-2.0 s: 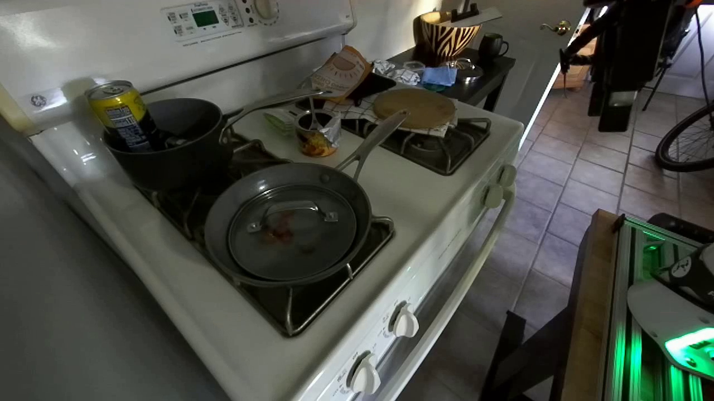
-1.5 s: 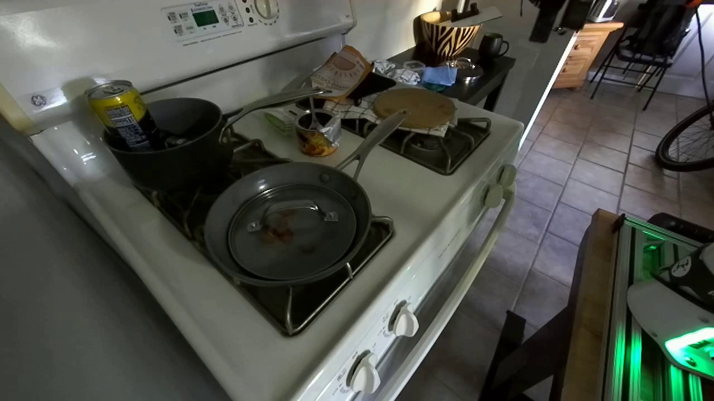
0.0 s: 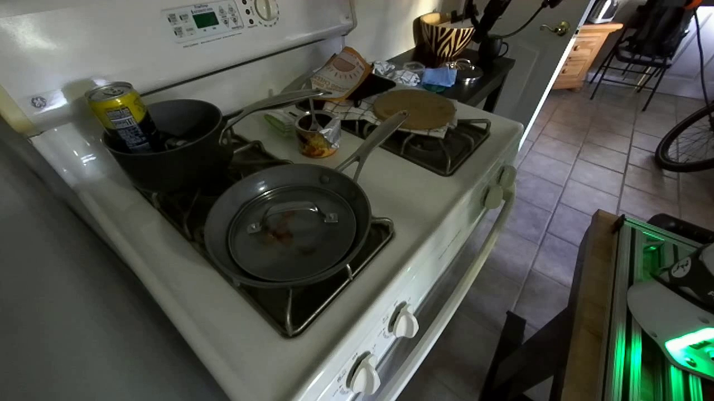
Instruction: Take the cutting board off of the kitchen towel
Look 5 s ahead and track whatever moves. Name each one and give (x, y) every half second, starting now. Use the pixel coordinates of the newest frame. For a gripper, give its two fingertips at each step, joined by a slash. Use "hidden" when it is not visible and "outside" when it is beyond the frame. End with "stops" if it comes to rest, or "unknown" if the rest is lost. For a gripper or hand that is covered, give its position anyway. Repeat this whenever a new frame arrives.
gripper: (475, 39)/(488, 15) (468, 49)/(478, 27) (463, 77)/(469, 61) (450, 90)/(456, 75) (445, 89)/(451, 74) (436, 95)/(441, 81) (435, 93)/(440, 78) (431, 97)/(435, 82) (428, 99)/(431, 83) (428, 96)/(433, 77) (428, 90)/(435, 69)

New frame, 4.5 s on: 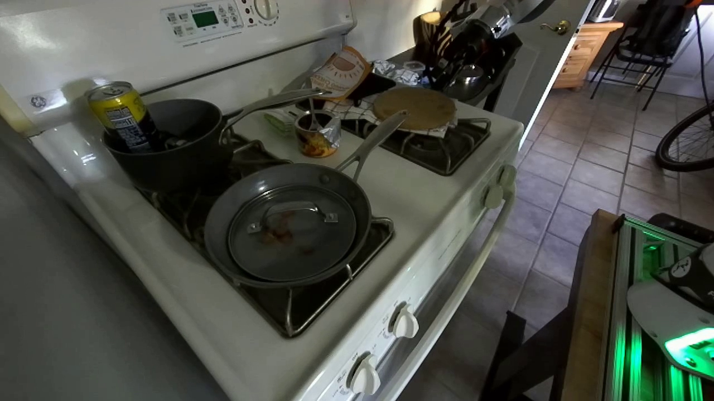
round wooden cutting board: (414, 108) (414, 107) (413, 108) (411, 110) (409, 114) (407, 117) (406, 117) (408, 105) (414, 69) (412, 32) (402, 19)
gripper: (428, 96)/(433, 77) (428, 91)/(435, 70) (428, 83)/(435, 61) (427, 91)/(433, 71) (426, 97)/(432, 78) (423, 106)/(428, 86) (419, 113)/(422, 101) (423, 101)/(424, 98) (432, 52)/(432, 52) (432, 9)/(432, 9) outside

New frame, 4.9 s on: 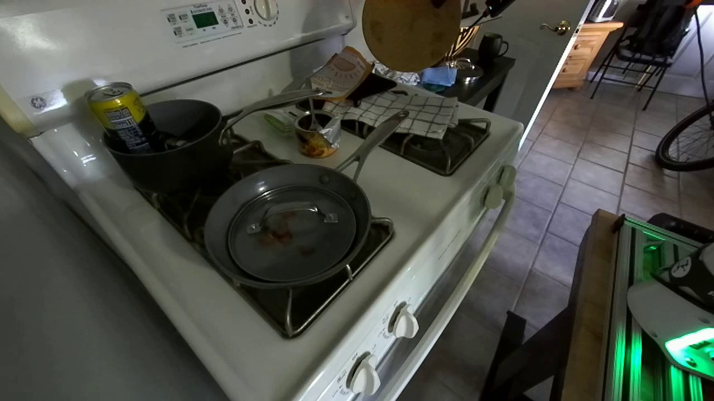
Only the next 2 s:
round wooden cutting board: (412, 21) (377, 13) (348, 37) (341, 55) (322, 77)
gripper: (432, 4)/(432, 4) outside (361, 25)/(361, 25) (350, 39)/(350, 39) (343, 54)/(342, 52)

